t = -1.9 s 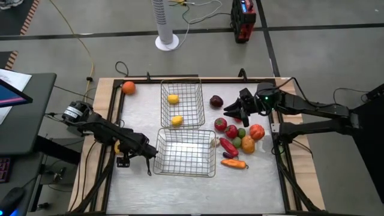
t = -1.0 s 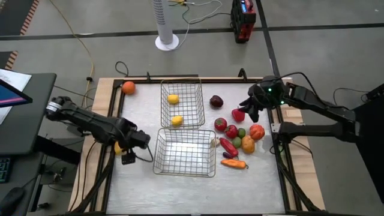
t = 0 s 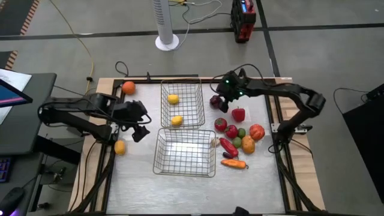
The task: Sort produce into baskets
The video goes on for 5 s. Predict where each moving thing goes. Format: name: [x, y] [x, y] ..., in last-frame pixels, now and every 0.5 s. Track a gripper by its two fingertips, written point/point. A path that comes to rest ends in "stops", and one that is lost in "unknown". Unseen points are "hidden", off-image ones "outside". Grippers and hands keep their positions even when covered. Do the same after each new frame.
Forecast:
dark purple fruit: [216, 101] [217, 101] [218, 100] [216, 100] [202, 104] [191, 104] [190, 106] stops
robot's left gripper: [143, 121]/[149, 132] [143, 115]/[150, 125] [142, 103]/[149, 111] [152, 93]/[156, 105] [165, 97]/[167, 107] [162, 93]/[165, 102] [149, 94]/[157, 99] [132, 93]/[143, 98] [126, 88]/[136, 95] [128, 81]/[138, 89] [125, 81]/[134, 91]
robot's right gripper: [214, 106]/[218, 96] [213, 107]/[217, 97] [216, 102]/[218, 92] [219, 104]/[218, 92] [204, 110]/[205, 100] [189, 107]/[193, 97] [193, 98]/[198, 86] [209, 94]/[215, 81] [207, 109]/[211, 95] [198, 113]/[203, 100] [198, 113]/[203, 99]

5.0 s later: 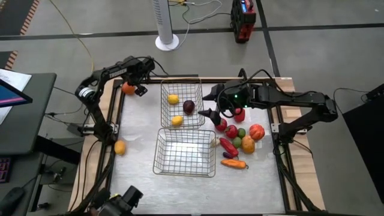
orange: [128, 88] [128, 88] [129, 87] [129, 89] [128, 91] [129, 91] [136, 94] [150, 94] [163, 94] [175, 95] [176, 110]
robot's left gripper: [125, 81]/[134, 91] [126, 85]/[134, 95] [126, 82]/[134, 93] [128, 83]/[136, 94] [123, 87]/[130, 99] [126, 87]/[131, 96] [129, 92]/[135, 100] [137, 89]/[145, 96] [154, 92]/[162, 96] [170, 92]/[178, 101] [181, 88]/[188, 99]
robot's right gripper: [198, 113]/[203, 99] [201, 117]/[204, 103] [201, 116]/[205, 103] [201, 115]/[204, 102] [201, 116]/[204, 103] [200, 116]/[204, 103] [200, 115]/[204, 102] [201, 114]/[204, 100] [205, 109]/[209, 96] [212, 109]/[216, 96] [217, 115]/[222, 103]

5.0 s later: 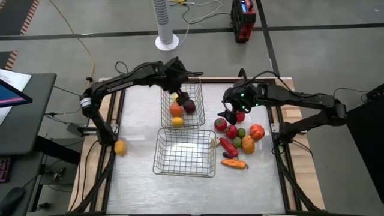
round red fruit: [220, 124] [220, 124] [221, 126] [221, 124] [214, 111] [192, 109] [187, 120] [190, 118] stops
red bell pepper: [238, 115] [238, 115] [238, 115] [238, 115] [238, 115] [238, 115] [238, 115] [238, 115] [238, 115] [233, 115] [220, 108]
robot's left gripper: [181, 88]/[188, 99] [190, 78]/[197, 92] [184, 71]/[188, 87] [176, 60]/[180, 79] [177, 67]/[176, 85] [177, 72]/[178, 86] [170, 70]/[173, 84] [170, 68]/[175, 79] [170, 68]/[175, 79] [170, 68]/[175, 79] [170, 71]/[175, 80]
robot's right gripper: [217, 115]/[222, 103] [215, 125]/[220, 114] [215, 130]/[221, 119] [217, 129]/[222, 120] [210, 114]/[217, 105] [188, 106]/[196, 98] [197, 103]/[205, 95] [228, 107]/[239, 101] [234, 116]/[246, 111] [230, 119]/[240, 115] [216, 109]/[222, 101]

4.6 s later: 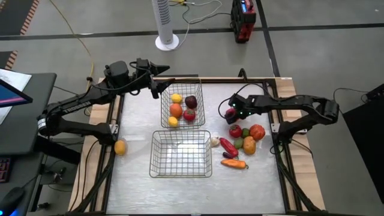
red bell pepper: [232, 115] [217, 106] [202, 98] [188, 109] [175, 113] stops
robot's left gripper: [170, 68]/[175, 79] [170, 71]/[174, 80] [171, 75]/[171, 83] [170, 73]/[170, 82] [170, 85]/[173, 92] [168, 97]/[175, 104] [171, 104]/[180, 112] stops
robot's right gripper: [229, 118]/[238, 114] [212, 107]/[218, 98] [200, 102]/[205, 92] [189, 110]/[195, 98] [197, 107]/[203, 95] [210, 92]/[218, 80] [211, 93]/[218, 80] [211, 95]/[218, 82] stops

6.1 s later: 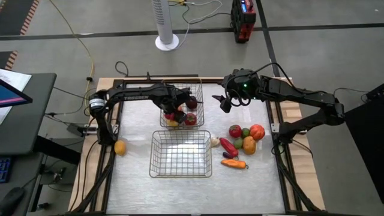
red bell pepper: [171, 115] [172, 105] [175, 86] [177, 73] [176, 86] [170, 106] [171, 133] [176, 151] [176, 155] stops
robot's left gripper: [167, 110]/[177, 118] [169, 111]/[176, 117] [175, 97]/[183, 102] [175, 68]/[179, 72] [179, 81]/[178, 87] [168, 96]/[167, 103] [172, 134]/[173, 143] [165, 131]/[169, 145] [130, 131]/[134, 146] [122, 135]/[118, 150] [124, 140]/[120, 154]
robot's right gripper: [212, 96]/[218, 84] [212, 97]/[218, 85] [213, 98]/[219, 86] [213, 98]/[219, 86] [213, 92]/[219, 80] [214, 85]/[220, 74] [224, 96]/[231, 86] [227, 110]/[232, 99] [222, 110]/[227, 99] [220, 110]/[225, 99] [218, 110]/[223, 99]

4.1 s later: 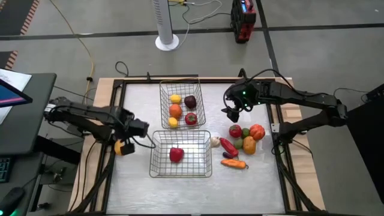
yellow-orange mango: [120, 147] [120, 147] [120, 147] [119, 148] [119, 148] [121, 148] [140, 147] [159, 139] [170, 126] [181, 112] [184, 116]
wide wire basket: [181, 154] [181, 154] [182, 154] [185, 152] [185, 151] [186, 152] [188, 151] stops
robot's left gripper: [126, 133]/[129, 148] [123, 136]/[118, 151] [123, 141]/[119, 155] [121, 143]/[117, 158] [121, 144]/[118, 156] [124, 146]/[123, 156] [139, 143]/[138, 154] [162, 135]/[163, 147] [181, 128]/[184, 136] [182, 114]/[187, 111] [175, 104]/[182, 103]
robot's right gripper: [221, 110]/[226, 99] [220, 110]/[225, 100] [217, 111]/[223, 100] [217, 113]/[222, 102] stops

